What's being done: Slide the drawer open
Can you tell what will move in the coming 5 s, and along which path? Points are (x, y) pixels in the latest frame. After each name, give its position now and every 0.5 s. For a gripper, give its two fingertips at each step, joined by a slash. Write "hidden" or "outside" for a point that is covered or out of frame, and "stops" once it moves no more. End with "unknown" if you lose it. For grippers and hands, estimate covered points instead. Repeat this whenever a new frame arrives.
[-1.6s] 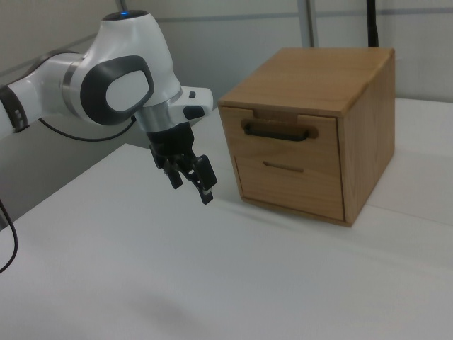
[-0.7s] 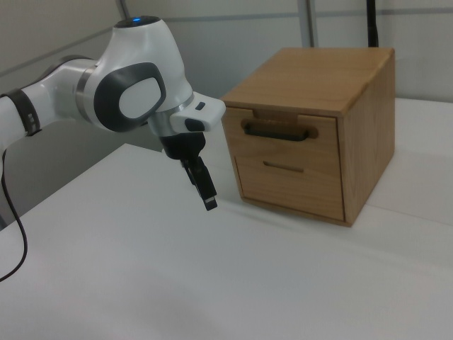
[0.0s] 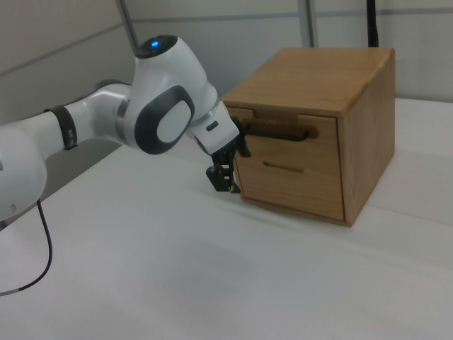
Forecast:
wooden drawer with black handle: (296, 128) (296, 128) (296, 128) (296, 128) (296, 128) (296, 128) (294, 130) (289, 136) (284, 141) (279, 146) (275, 151)
gripper: (241, 191)/(251, 157) (257, 155)/(269, 118) (266, 147)/(275, 109) (264, 153)/(272, 116) (269, 161)/(276, 131) (277, 144)/(279, 134) (278, 141)/(279, 134) (272, 146)/(273, 140) (261, 157)/(262, 151) (253, 165)/(255, 158) (246, 171)/(248, 164)

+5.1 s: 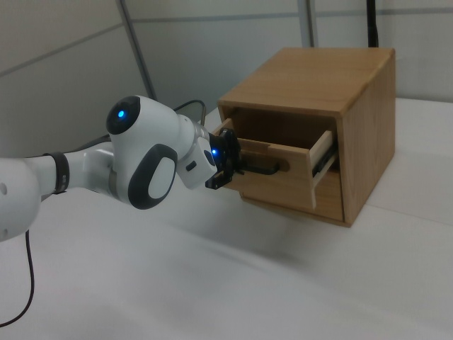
wooden drawer with black handle: (275, 152) (270, 157) (266, 161) (260, 168) (253, 176) stops
gripper: (243, 174)/(245, 167) (240, 182)/(242, 175) (230, 186)/(232, 179) (219, 195)/(222, 189) (211, 206)/(215, 200) (209, 198)/(214, 190) (206, 204)/(223, 176) (193, 213)/(206, 180) (193, 216)/(183, 193) (197, 222)/(171, 208) (199, 221)/(170, 209)

